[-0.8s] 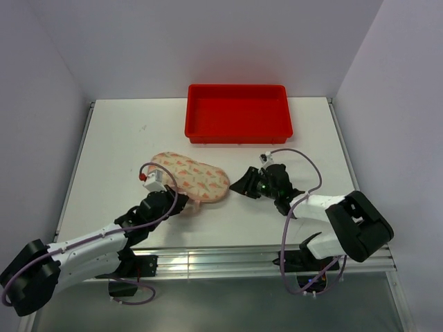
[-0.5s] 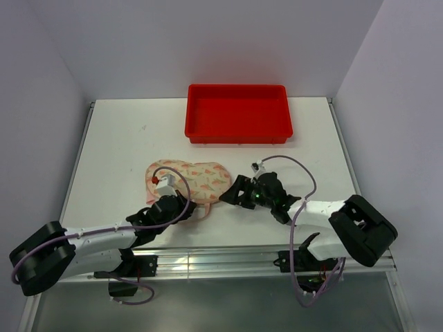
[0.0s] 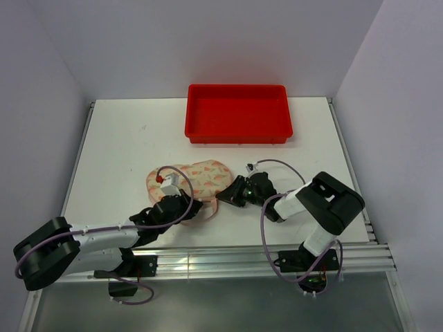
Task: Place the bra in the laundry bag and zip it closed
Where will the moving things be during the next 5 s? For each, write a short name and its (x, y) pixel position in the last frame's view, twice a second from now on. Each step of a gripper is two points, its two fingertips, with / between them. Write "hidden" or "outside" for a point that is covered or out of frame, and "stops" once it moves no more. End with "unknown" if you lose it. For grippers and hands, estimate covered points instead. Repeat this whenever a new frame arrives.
patterned peach laundry bag: (189, 183) (199, 181) (205, 178) (208, 176) (210, 176) (208, 174) (208, 174) (210, 174) stops
robot's left gripper: (201, 203)/(201, 203) (188, 204)/(188, 204) (189, 207)/(189, 207) (204, 201)/(204, 201) (203, 202)/(203, 202) (203, 202)/(203, 202) (202, 203)/(202, 203) (198, 203)/(198, 203) (186, 204)/(186, 204) (189, 203)/(189, 203) (197, 203)/(197, 203)
robot's right gripper: (217, 195)/(218, 196) (229, 188)/(229, 188) (230, 181)/(241, 186) (211, 195)/(220, 200) (203, 190)/(209, 195) (201, 189)/(206, 193) (200, 192)/(208, 196) (205, 188)/(205, 188) (220, 188)/(220, 188) (215, 190)/(226, 194) (210, 199)/(210, 199)

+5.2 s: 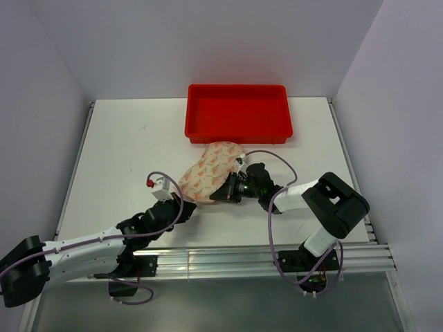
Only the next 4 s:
robot's left gripper: (194, 204)/(194, 204) (189, 204)/(189, 204) (208, 206)/(208, 206) (214, 206)/(214, 206) (200, 204)/(200, 204) (192, 206)/(192, 206) (199, 205)/(199, 205) (188, 185)/(205, 184) (159, 169)/(178, 166)
robot's right gripper: (211, 196)/(211, 196) (217, 194)/(221, 195) (222, 201)/(233, 202) (219, 198)/(227, 205) (229, 197)/(229, 197) (228, 191)/(237, 197) (223, 204)/(233, 208) (235, 194)/(250, 195) (273, 158)/(293, 161)

